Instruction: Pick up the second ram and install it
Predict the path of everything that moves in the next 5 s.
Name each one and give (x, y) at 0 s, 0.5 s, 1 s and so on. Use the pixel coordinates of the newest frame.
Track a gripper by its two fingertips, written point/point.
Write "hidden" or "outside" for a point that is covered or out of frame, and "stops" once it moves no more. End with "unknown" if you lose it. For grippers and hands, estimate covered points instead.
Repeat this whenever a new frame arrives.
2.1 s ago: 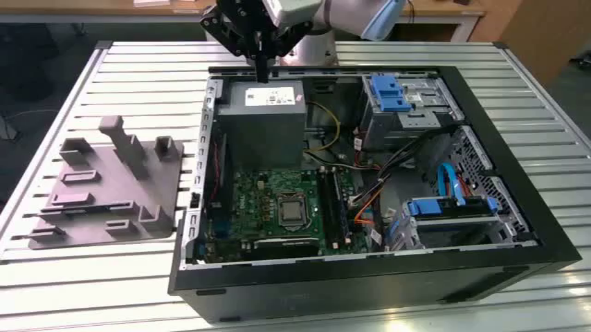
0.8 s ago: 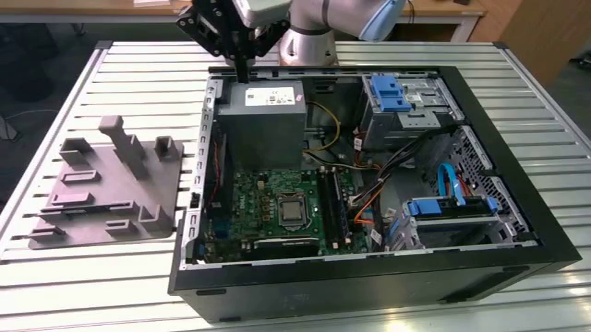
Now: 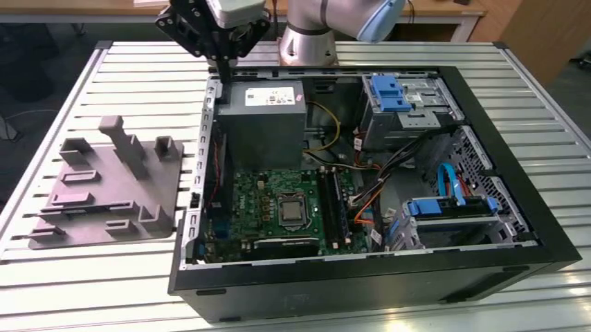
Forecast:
gripper: (228, 87)/(227, 87) (219, 87)/(218, 87) (209, 88)/(209, 88) (196, 88)/(196, 88) (184, 89)/(183, 89) (172, 90)/(172, 90) (162, 90)/(161, 90) (152, 91)/(152, 91) (142, 91)/(142, 91) (133, 92)/(133, 92) (125, 92)/(125, 92)

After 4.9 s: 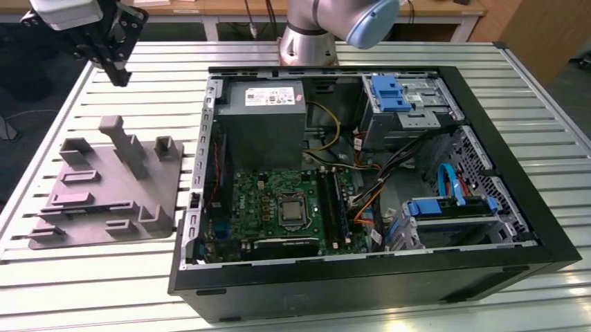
gripper: (127, 92)/(127, 92) (118, 92)/(117, 92) (109, 93)/(109, 93) (101, 93)/(101, 93) (93, 94)/(93, 94) (84, 94)/(84, 94) (76, 95)/(76, 95) (69, 95)/(68, 95) (63, 95)/(62, 95) (58, 95)/(58, 95) (53, 96)/(53, 96)

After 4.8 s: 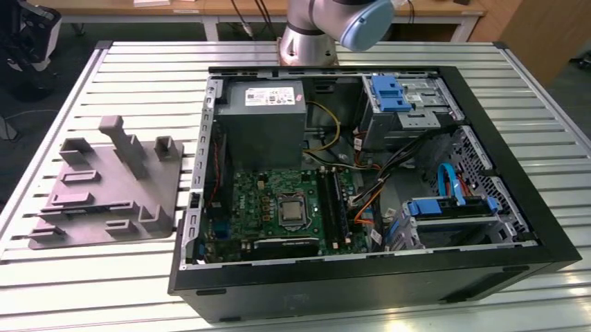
gripper: (55, 96)/(55, 96) (50, 96)/(49, 96) (44, 96)/(44, 96) (40, 96)/(40, 96) (35, 97)/(35, 97) (28, 97)/(28, 97) (20, 98)/(20, 98) (10, 100)/(10, 100) (9, 104)/(9, 104) (20, 110)/(19, 110) (28, 115)/(27, 115)

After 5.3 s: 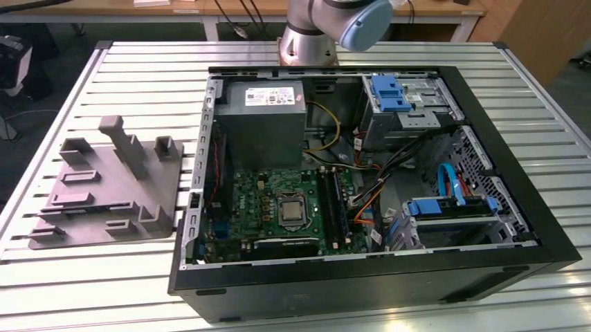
gripper: (31, 118)/(30, 118) (30, 131)/(29, 131) (32, 141)/(32, 141) (38, 146)/(37, 146) (42, 148)/(41, 148) (42, 148)/(41, 148) (43, 149)/(42, 149) (46, 152)/(46, 152) (49, 155)/(49, 155) (52, 157)/(51, 157) (54, 160)/(53, 160)

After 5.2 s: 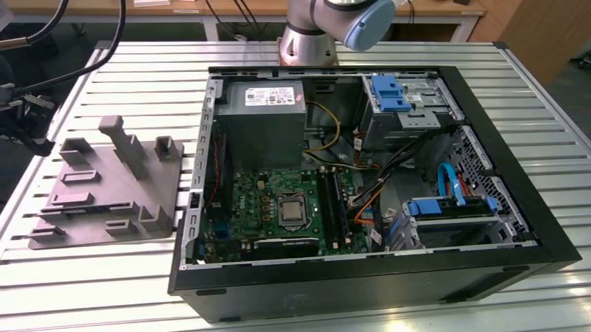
gripper: (55, 161)/(55, 161) (59, 164)/(58, 164) (62, 168)/(62, 168) (67, 172)/(67, 172) (70, 178)/(70, 179) (76, 185)/(76, 185) (84, 190)/(83, 190) (86, 198)/(86, 198) (90, 203)/(90, 203) stops

